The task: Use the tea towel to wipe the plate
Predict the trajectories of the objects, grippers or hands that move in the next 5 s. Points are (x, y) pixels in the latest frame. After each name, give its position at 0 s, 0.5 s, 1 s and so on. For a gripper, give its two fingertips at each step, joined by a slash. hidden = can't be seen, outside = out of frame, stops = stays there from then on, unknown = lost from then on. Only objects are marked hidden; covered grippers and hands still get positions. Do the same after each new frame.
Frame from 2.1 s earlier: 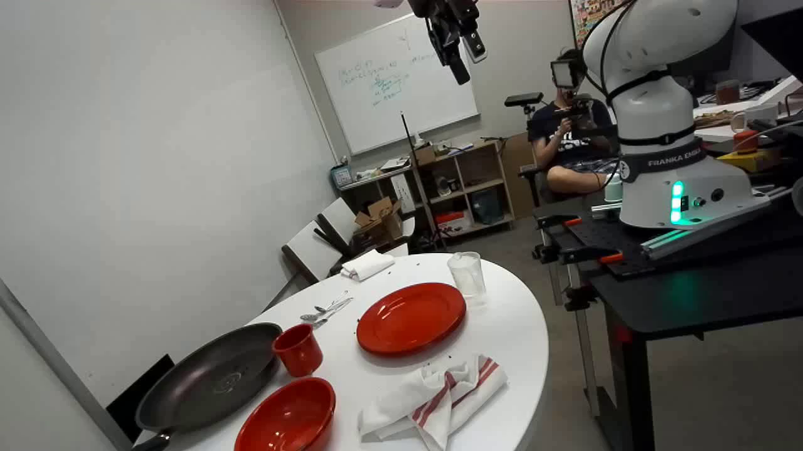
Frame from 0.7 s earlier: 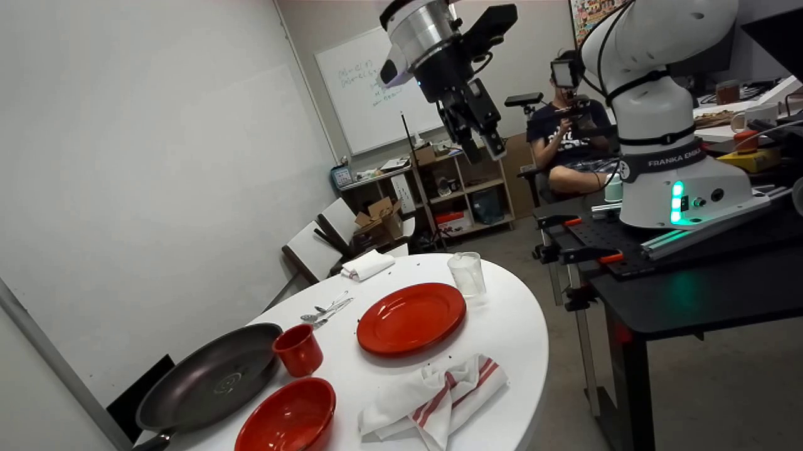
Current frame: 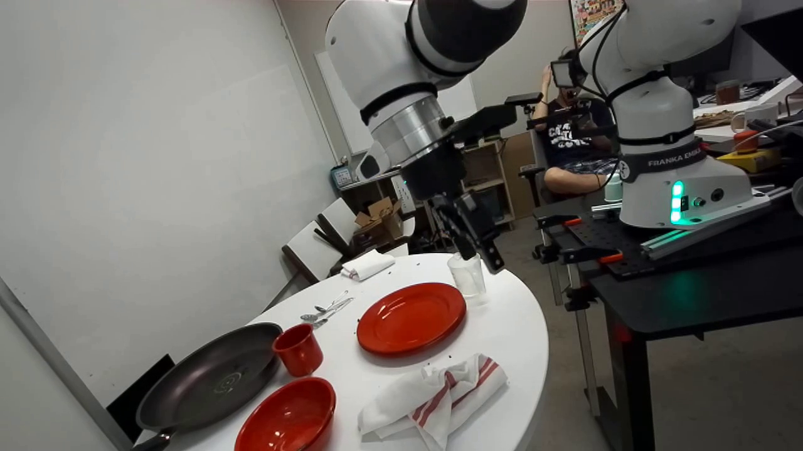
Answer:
white tea towel with red stripes: (432, 401) (432, 401) (432, 401) (432, 401) (432, 401) (432, 401) (433, 403) (434, 405) (434, 405) (438, 408) (441, 417)
gripper: (470, 257)/(498, 270) (414, 321)/(424, 348) (395, 348)/(396, 379) (410, 357)/(412, 390) (434, 362)/(440, 395) (463, 369)/(475, 404) (453, 378)/(465, 414) (433, 374)/(442, 409) (443, 384)/(454, 419) (451, 400)/(460, 421) (455, 420)/(457, 425)

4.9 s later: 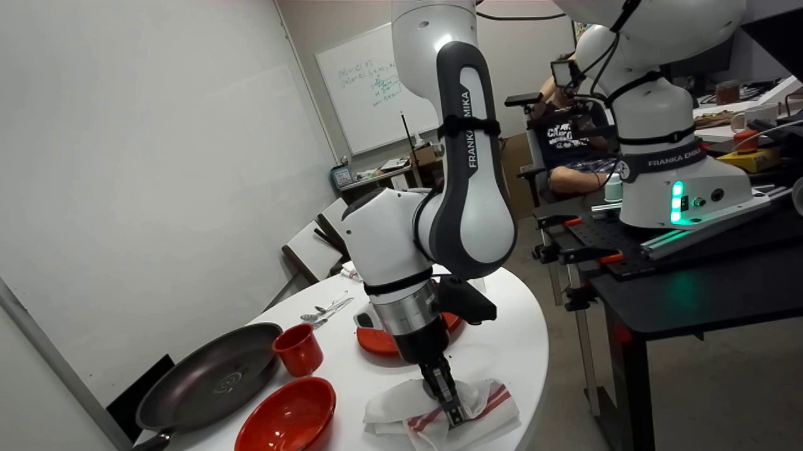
white tea towel with red stripes: (440, 415) (444, 429) (408, 401) (371, 288) (379, 246) (382, 248) (382, 256) (393, 282) (410, 309) (417, 320) (417, 323)
gripper: (454, 417)/(456, 423) (462, 440)/(465, 445) (412, 393)/(414, 398) (372, 278)/(372, 280) (380, 236)/(379, 237) (384, 238)/(383, 240) (381, 246)/(379, 248) (388, 269)/(386, 272) (412, 308)/(410, 311) (425, 328)/(423, 331) (423, 329)/(421, 333)

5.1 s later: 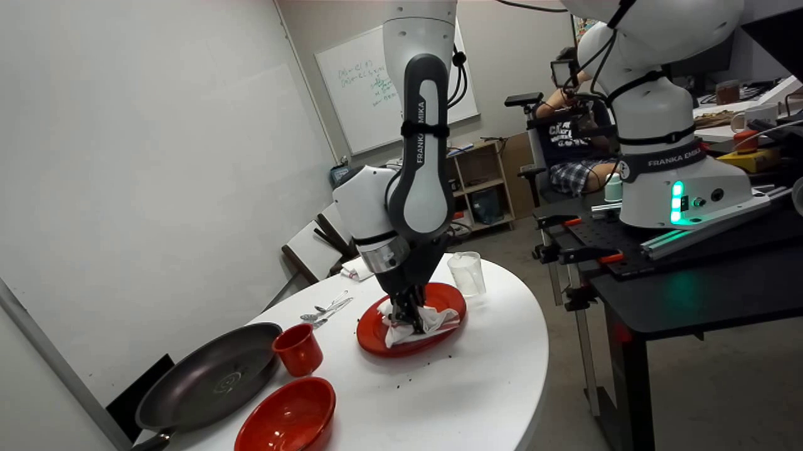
white tea towel with red stripes: (417, 323) (415, 325) (409, 326) (409, 326) (409, 325) (409, 321) (415, 312) (418, 305) (414, 307) (395, 321) (390, 319)
gripper: (423, 329)/(421, 333) (419, 331)/(417, 335) (414, 334)/(411, 338) (414, 334)/(411, 338) (414, 334)/(411, 337) (413, 328)/(411, 331) (419, 316)/(416, 319) (424, 309)/(421, 312) (418, 311)/(415, 314) (400, 325)/(397, 328) (384, 336)/(382, 339)

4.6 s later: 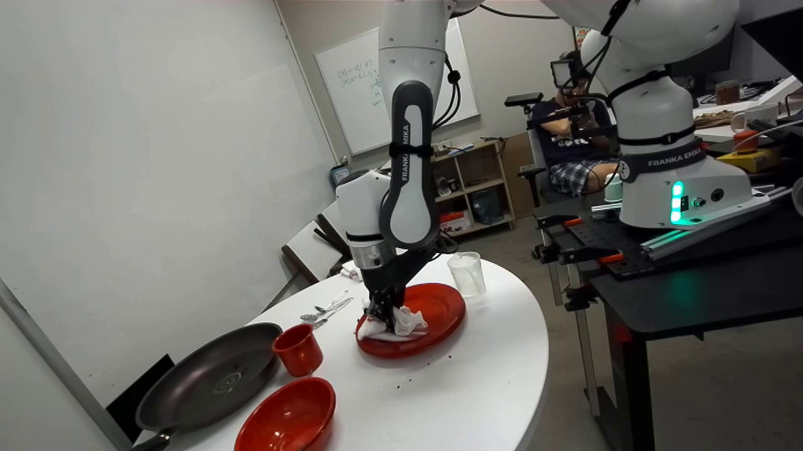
white tea towel with red stripes: (391, 324) (389, 318) (387, 312) (388, 308) (390, 311) (393, 313) (398, 309) (404, 304) (410, 299) (419, 292) (420, 292)
gripper: (395, 329)/(393, 332) (384, 335)/(382, 338) (386, 321)/(384, 324) (390, 313)/(388, 316) (392, 316)/(389, 319) (397, 318)/(394, 321) (398, 309)/(396, 312) (406, 303)/(403, 306) (414, 300)/(411, 303) (423, 295)/(420, 297) (425, 293)/(422, 296)

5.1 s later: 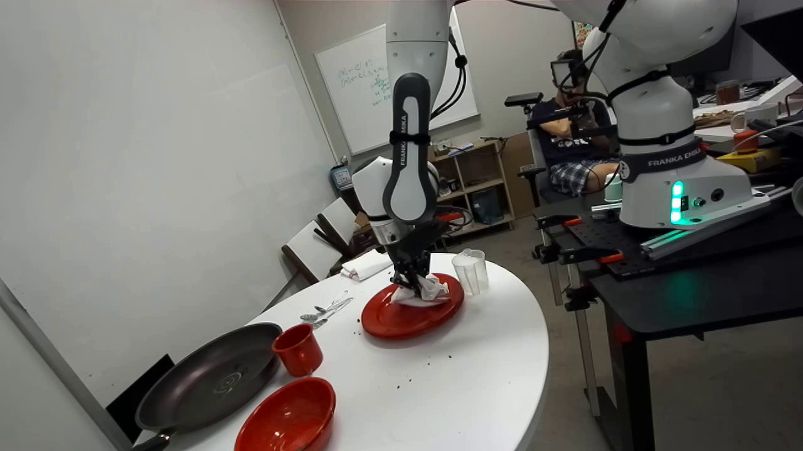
white tea towel with red stripes: (420, 292) (407, 307) (397, 317) (399, 308) (403, 299) (406, 298) (410, 297) (407, 303) (400, 314) (395, 318) (393, 312)
gripper: (424, 294)/(421, 297) (409, 311)/(406, 314) (401, 324)/(398, 327) (401, 312)/(398, 315) (405, 300)/(403, 302) (417, 293)/(414, 295) (417, 297)/(414, 300) (415, 308)/(412, 310) (409, 322)/(406, 324) (400, 326)/(397, 329) (397, 316)/(394, 319)

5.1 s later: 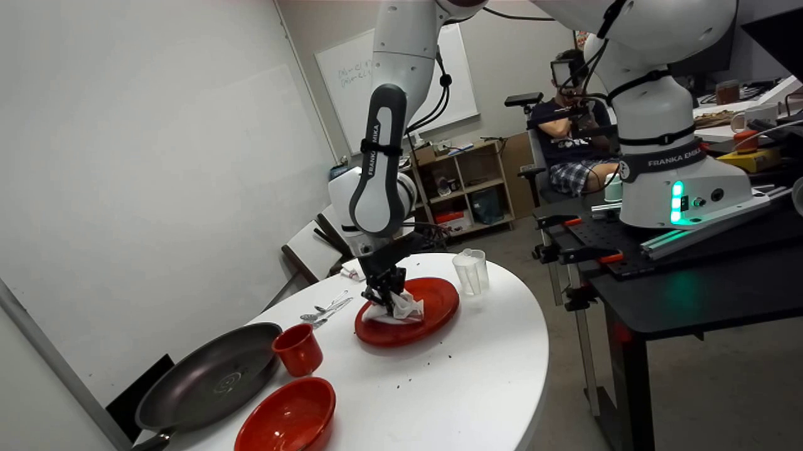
white tea towel with red stripes: (394, 309) (399, 300) (413, 296) (417, 299) (404, 316) (392, 325) (394, 321) (396, 317) (401, 312) (409, 308) (417, 303)
gripper: (397, 313)/(394, 316) (402, 306)/(399, 308) (417, 299)/(414, 302) (422, 302)/(419, 305) (408, 324)/(405, 327) (393, 331)/(389, 333) (383, 322)/(379, 324) (392, 314)/(389, 317) (404, 318)/(401, 321) (415, 315)/(413, 318) (420, 306)/(418, 309)

